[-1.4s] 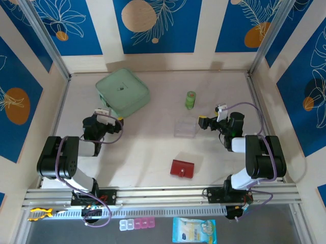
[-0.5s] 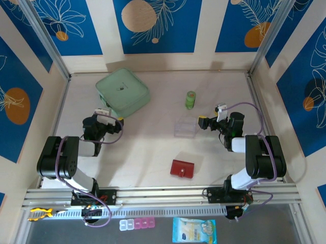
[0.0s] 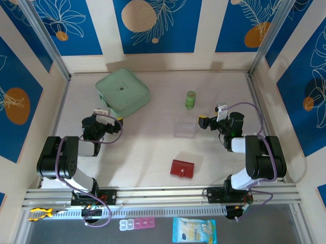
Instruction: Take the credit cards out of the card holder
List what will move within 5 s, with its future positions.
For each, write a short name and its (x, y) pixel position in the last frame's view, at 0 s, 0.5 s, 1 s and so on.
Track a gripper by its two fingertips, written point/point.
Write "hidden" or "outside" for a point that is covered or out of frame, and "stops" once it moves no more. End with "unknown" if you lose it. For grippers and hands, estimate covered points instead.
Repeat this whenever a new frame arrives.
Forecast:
clear plastic card stand: (185, 128) (185, 128) (185, 128) (185, 128) (185, 128) (185, 128) (182, 126) (176, 121) (171, 120) (166, 119) (166, 119)
robot's left gripper: (104, 112)/(120, 116) (97, 110)/(114, 111) (95, 107)/(111, 102) (96, 113)/(112, 108) stops
robot's right gripper: (206, 112)/(222, 110) (206, 108)/(223, 106) (206, 108)/(219, 109) (204, 114)/(211, 116) (203, 115)/(207, 116) (201, 116)/(204, 117) (200, 118)/(202, 118) (195, 112)/(196, 112) (180, 108)/(180, 108) stops

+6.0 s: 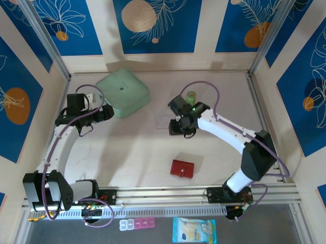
red card holder: (182, 169) (182, 169) hidden (179, 164) (172, 160) (169, 159) (166, 154) (164, 151) stops
robot's left gripper: (95, 114)/(111, 109) (94, 114)/(110, 109) (94, 115)/(110, 110) (94, 116)/(110, 110) (94, 116)/(110, 110) (94, 116)/(110, 110) (96, 116)/(111, 111) (118, 127)/(129, 122) (144, 134)/(147, 132) (158, 139)/(158, 139) (160, 144)/(160, 144)
robot's right gripper: (178, 126)/(186, 126) (169, 166)/(186, 166) (169, 171)/(187, 172) (172, 155)/(189, 159) (163, 147)/(181, 150) (163, 151)/(181, 152) (163, 149)/(177, 150) (161, 143)/(174, 143) (165, 138)/(178, 139) (171, 139)/(179, 140) (166, 141)/(172, 141)

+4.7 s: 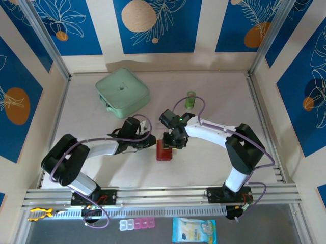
robot's left gripper: (158, 141)/(158, 141) (160, 145)/(160, 145) (161, 147)/(161, 147) (161, 149)/(161, 149) (161, 149)/(161, 149) (161, 149)/(161, 149) (161, 149)/(161, 149) (160, 147)/(160, 147) (155, 138)/(155, 138) (141, 131)/(143, 131) (139, 133)/(141, 132)
robot's right gripper: (170, 141)/(177, 141) (166, 142)/(172, 142) (168, 143)/(173, 143) (170, 143)/(172, 143) (171, 142)/(174, 142) (181, 141)/(183, 141) (181, 141)/(184, 142) (178, 143)/(180, 144) (178, 144)/(179, 144) (182, 140)/(182, 140) (175, 134)/(175, 134)

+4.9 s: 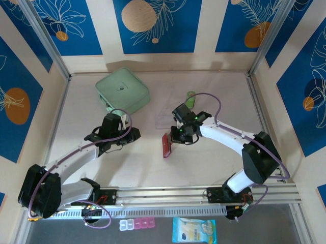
red card holder: (167, 145) (157, 147) (160, 148) (164, 148) (164, 149) (164, 152) stops
robot's left gripper: (139, 133)/(141, 132) (142, 135)/(143, 134) (150, 144)/(150, 144) (151, 147)/(151, 147) (151, 148)/(151, 148) (151, 152)/(151, 152) stops
robot's right gripper: (177, 135)/(177, 135) (169, 134)/(169, 135) (181, 137)/(182, 137) (186, 141)/(187, 142) (186, 143)/(186, 143) (185, 145)/(186, 145) (187, 145)/(191, 145) (188, 145)/(195, 145) (194, 143)/(202, 143) (177, 135)/(187, 135) (175, 146)/(187, 144)

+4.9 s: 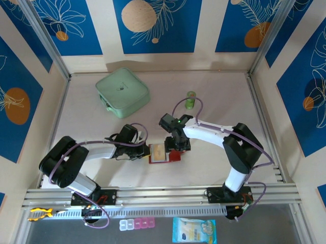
robot's right gripper: (174, 144)/(186, 143) (176, 148)/(188, 146) (176, 147)/(189, 146) (177, 146)/(190, 144) (177, 147)/(190, 145) (177, 146)/(189, 145) (170, 138)/(182, 137) (166, 142)/(172, 143) (163, 142)/(167, 144) (163, 145)/(167, 146) (164, 146)/(168, 147)

